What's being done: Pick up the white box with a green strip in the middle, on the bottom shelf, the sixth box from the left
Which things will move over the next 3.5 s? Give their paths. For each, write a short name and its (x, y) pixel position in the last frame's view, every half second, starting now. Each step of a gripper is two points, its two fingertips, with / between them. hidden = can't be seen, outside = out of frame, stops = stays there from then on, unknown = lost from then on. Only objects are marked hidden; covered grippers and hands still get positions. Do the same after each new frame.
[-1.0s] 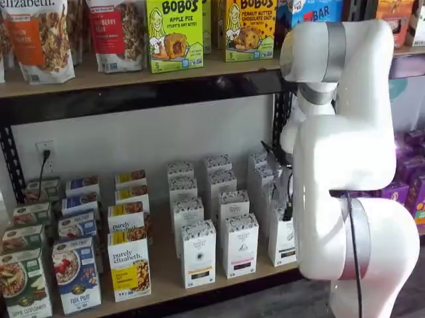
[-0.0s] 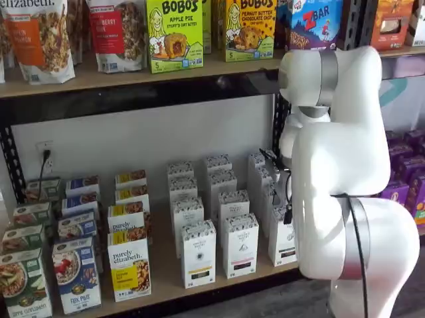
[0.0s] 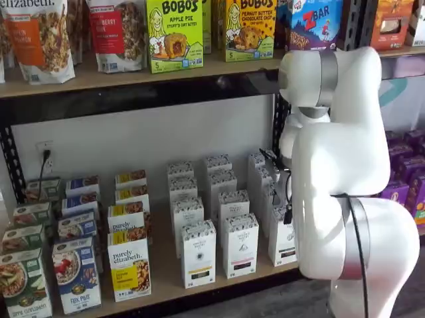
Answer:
robot gripper: (287, 224)/(281, 207) (288, 227)/(281, 211) (288, 233)/(281, 216) (287, 233)/(282, 219) (286, 232)/(282, 220) (286, 231)/(282, 219) (287, 229)/(282, 217) (287, 226)/(283, 214)

